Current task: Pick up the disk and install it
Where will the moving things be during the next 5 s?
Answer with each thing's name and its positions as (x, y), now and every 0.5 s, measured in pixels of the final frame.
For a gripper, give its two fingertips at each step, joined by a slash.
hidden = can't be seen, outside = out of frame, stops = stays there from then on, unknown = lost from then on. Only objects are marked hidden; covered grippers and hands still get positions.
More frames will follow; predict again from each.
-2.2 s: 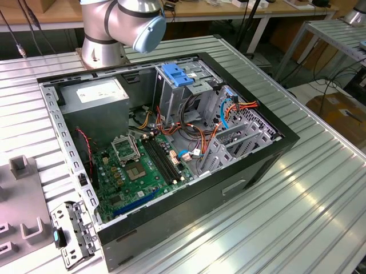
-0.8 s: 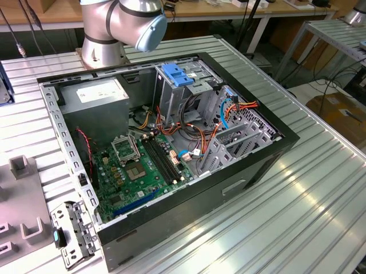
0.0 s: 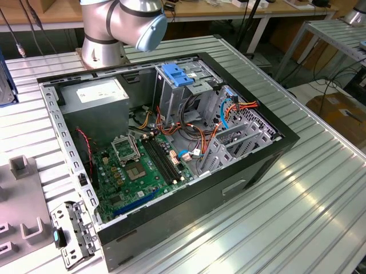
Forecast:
hard disk in blue caddy: (5, 80) (6, 75) (8, 70) (9, 65) (10, 62) (12, 58) (13, 56) (15, 55) (16, 54) (19, 53) (23, 52)

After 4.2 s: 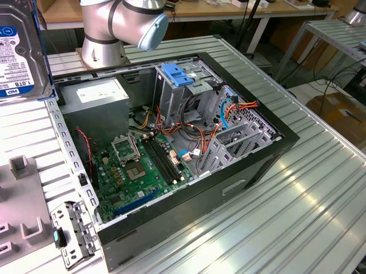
hard disk in blue caddy: (17, 53) (21, 52) (25, 52) (28, 51) (32, 50) (37, 49) (43, 49) (49, 48) (56, 47) (62, 46) (67, 45)
gripper: outside outside outside outside outside (5, 26)/(8, 37) (14, 26)/(17, 36) (21, 25)/(25, 35) (29, 24)/(33, 34) (36, 24)/(40, 33) (44, 23)/(48, 33)

